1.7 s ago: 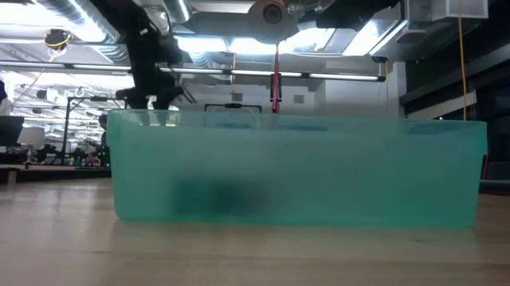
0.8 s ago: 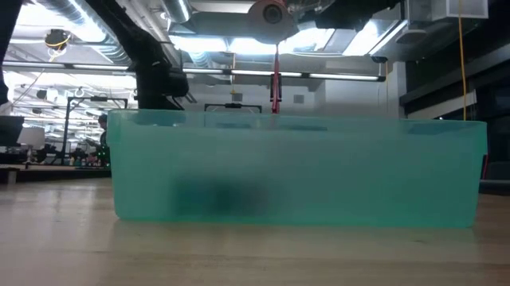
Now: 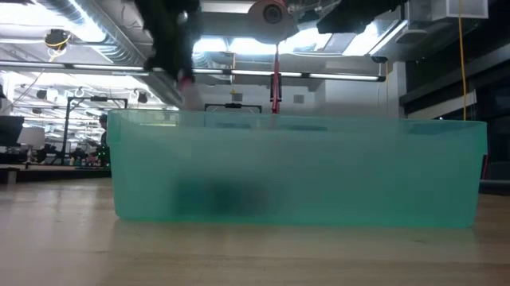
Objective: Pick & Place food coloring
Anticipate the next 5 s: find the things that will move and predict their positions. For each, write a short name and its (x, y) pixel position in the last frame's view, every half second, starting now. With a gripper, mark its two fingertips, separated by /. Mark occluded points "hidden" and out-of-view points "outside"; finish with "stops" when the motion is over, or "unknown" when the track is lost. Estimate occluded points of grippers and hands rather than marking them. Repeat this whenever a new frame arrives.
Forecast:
pink-capped food coloring bottle: (190, 95) (224, 59) (258, 22) (285, 81) (293, 126) hidden (303, 147) stops
robot's left gripper: (186, 92)/(192, 88) (216, 18)/(221, 5) (254, 17)/(255, 2) (283, 73)/(285, 64) (296, 110)/(298, 103) (300, 136)/(303, 132) (299, 145)/(303, 140) (296, 78)/(299, 65) outside outside outside
robot's right gripper: (317, 25)/(319, 30) (318, 26)/(319, 31) (318, 26)/(320, 32) (324, 36)/(325, 42) (324, 36)/(325, 42) (324, 36)/(325, 42) (324, 35)/(324, 41) (326, 39)/(327, 45) (335, 34)/(334, 39) outside outside

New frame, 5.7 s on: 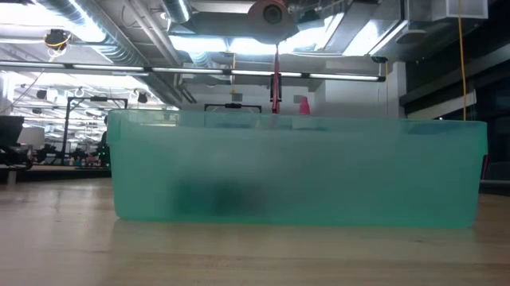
blue food coloring bottle: hidden hidden hidden hidden hidden hidden hidden hidden (302, 25) (302, 60) (300, 103)
robot's left gripper: outside outside outside outside outside outside outside outside outside (308, 62)/(307, 47) (301, 117)/(302, 108)

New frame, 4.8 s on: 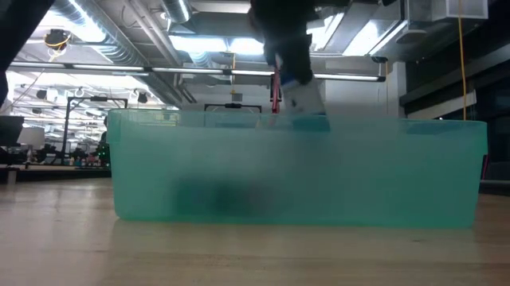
blue food coloring bottle: (302, 95) (298, 114) (294, 133) (292, 145) stops
robot's left gripper: (305, 88)/(304, 77) (297, 139)/(299, 133) (298, 139)/(301, 133) (296, 132)/(299, 121) (286, 22)/outside outside outside outside outside outside outside

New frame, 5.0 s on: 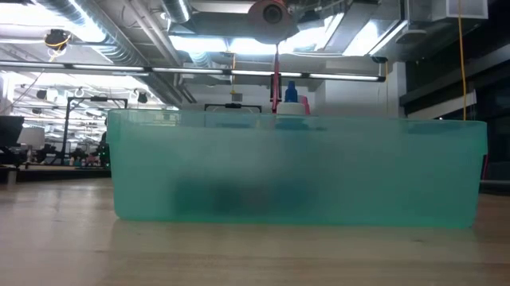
purple food coloring bottle: hidden hidden (412, 3) (379, 29) (352, 63) (343, 91) (333, 119) (335, 117) (324, 133) (322, 140) (322, 141)
robot's right gripper: outside outside outside outside/(349, 24) (357, 97)/(341, 109) (339, 125)/(326, 134) (329, 123)/(318, 134) (331, 120)/(318, 132) (331, 117)/(314, 133) (363, 90)/(343, 102) (361, 41)/(355, 49)

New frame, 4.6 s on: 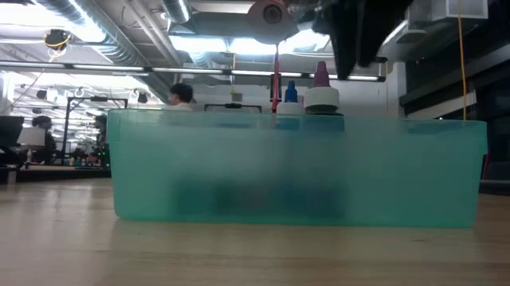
orange-red food coloring bottle: hidden hidden hidden hidden hidden hidden hidden hidden (374, 78) (400, 49) (388, 65)
robot's right gripper: (362, 74)/(344, 85) (366, 51)/(362, 57) (360, 99)/(360, 101) (356, 136)/(363, 135) (351, 152)/(358, 152) (349, 157)/(356, 156) (352, 157)/(355, 157) (350, 124)/(351, 127) (379, 63)/(372, 69) (406, 27)/(392, 40) (393, 41)/(375, 56)

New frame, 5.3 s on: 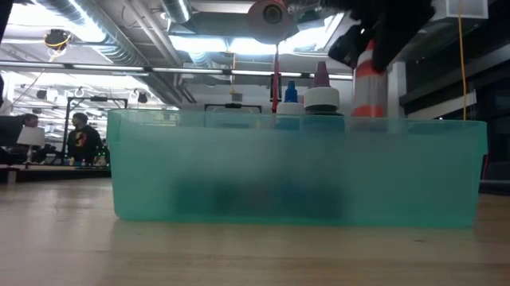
orange-red food coloring bottle: (371, 89) (352, 133) (347, 143) (344, 145) (341, 148) stops
robot's left gripper: outside outside outside outside outside outside outside (228, 33)/(233, 30) (252, 88)/(258, 85) (257, 125)/(265, 120) (261, 146)/(269, 145)
robot's right gripper: (374, 69)/(357, 83) (352, 123)/(342, 128) (346, 132)/(338, 134) (340, 148)/(332, 149) (335, 127)/(326, 129) (354, 48)/(348, 56) (381, 12)/(377, 31) outside/(422, 14) (430, 42)/(429, 43) (425, 60)/(424, 60) (426, 59)/(425, 59)

